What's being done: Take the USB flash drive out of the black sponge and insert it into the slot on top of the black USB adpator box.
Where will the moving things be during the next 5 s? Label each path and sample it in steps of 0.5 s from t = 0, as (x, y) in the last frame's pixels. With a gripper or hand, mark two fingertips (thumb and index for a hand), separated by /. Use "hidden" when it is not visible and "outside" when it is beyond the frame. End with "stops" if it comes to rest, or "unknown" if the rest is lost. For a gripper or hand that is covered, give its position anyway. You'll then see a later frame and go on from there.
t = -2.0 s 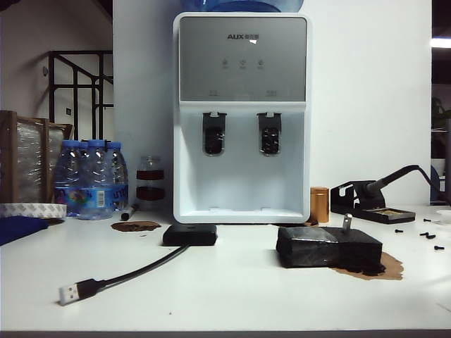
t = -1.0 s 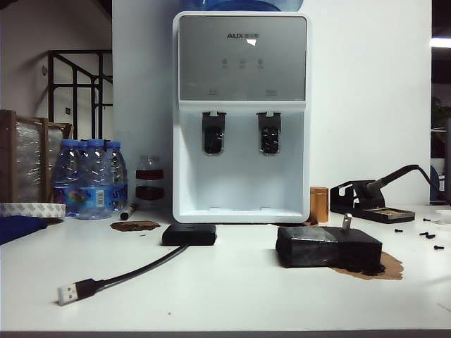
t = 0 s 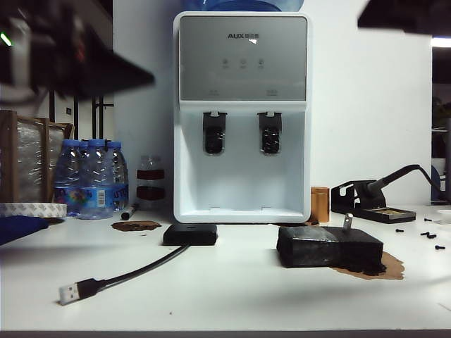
silver USB flash drive: (347, 224) (347, 224) (347, 224) (347, 224) hidden hidden hidden hidden hidden hidden (352, 73)
robot's left gripper: (159, 86)/(159, 86) (226, 120)/(226, 120) (297, 164)/(297, 164) (305, 185)/(305, 185) (302, 222)/(302, 222) (312, 216)/(312, 216) (314, 231)/(314, 231) (310, 235)/(310, 235) (309, 235)/(309, 235) (309, 235)/(309, 235) (272, 144)/(272, 144)
robot's right gripper: (359, 28)/(406, 32) (325, 140)/(368, 144) (346, 166)/(374, 170) (332, 183)/(372, 179) (339, 198)/(373, 196) (335, 211)/(369, 209) (324, 224)/(356, 224) (332, 223)/(345, 222) (339, 227)/(341, 227) (356, 175)/(358, 175) (348, 50)/(350, 50)

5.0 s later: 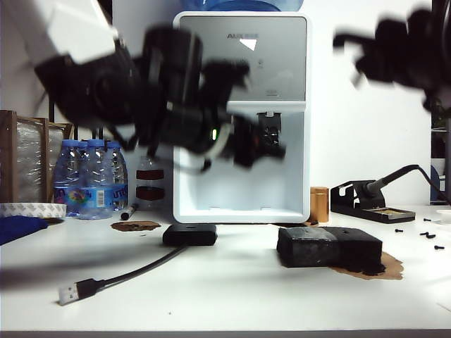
silver USB flash drive: (359, 77) (276, 23) (237, 36) (195, 113) (183, 177) (192, 202) (191, 207) (194, 215) stops
robot's left gripper: (274, 154)/(274, 154) (206, 78)/(206, 78) (107, 113)/(107, 113) (100, 148)/(100, 148) (86, 146)/(86, 146) (86, 151)/(86, 151) (86, 151)/(86, 151) (86, 151)/(86, 151) (87, 149)/(87, 149) (88, 150)/(88, 150) (83, 159)/(83, 159)
robot's right gripper: (356, 62)/(358, 62) outside/(258, 1) (228, 32)/(228, 34) (178, 119)/(178, 120) (166, 160)/(166, 160) (180, 199)/(181, 198) (174, 201)/(174, 200) (183, 212)/(184, 212) (181, 216)/(181, 216) (179, 214)/(179, 213) (182, 216)/(182, 215)

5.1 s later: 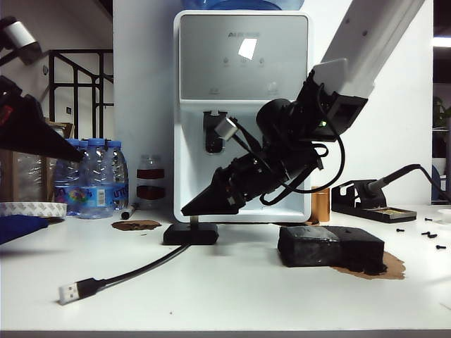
robot's right gripper: (183, 214)/(183, 214) (180, 215)/(180, 214) (178, 217)/(179, 217) (181, 223)/(181, 222) (181, 224)/(182, 223) (184, 235)/(184, 234) (184, 242)/(184, 241) (183, 244)/(183, 244) (183, 246)/(183, 246) (177, 248)/(182, 239) (180, 244)/(192, 228)

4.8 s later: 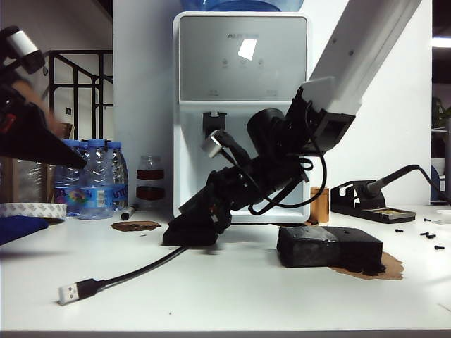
robot's left gripper: (86, 166)/(86, 166) (86, 166)/(86, 166) (88, 164)/(88, 164) (91, 147)/(91, 147) (75, 110)/(75, 110) (30, 36)/(30, 36) outside outside outside outside outside
robot's right gripper: (177, 246)/(186, 230) (188, 236)/(202, 224) (213, 199)/(228, 190) (253, 136)/(253, 136) (349, 79)/(349, 79) (450, 19)/(450, 19) outside outside outside outside outside

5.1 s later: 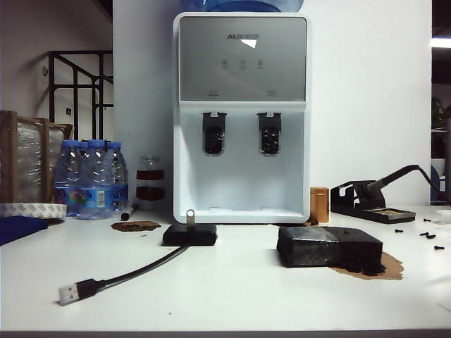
silver USB flash drive: (190, 220) (190, 220) (190, 220) (190, 220) (190, 220) (190, 220) (206, 200) (327, 217) hidden (340, 225) (340, 225)
human hand: outside outside outside (290, 154)/(253, 154) (220, 201)/(206, 198) (192, 224)/(185, 217) (207, 203)/(204, 196) (327, 213)/(327, 207) (343, 228)/(341, 221) (318, 185)/(360, 210) outside

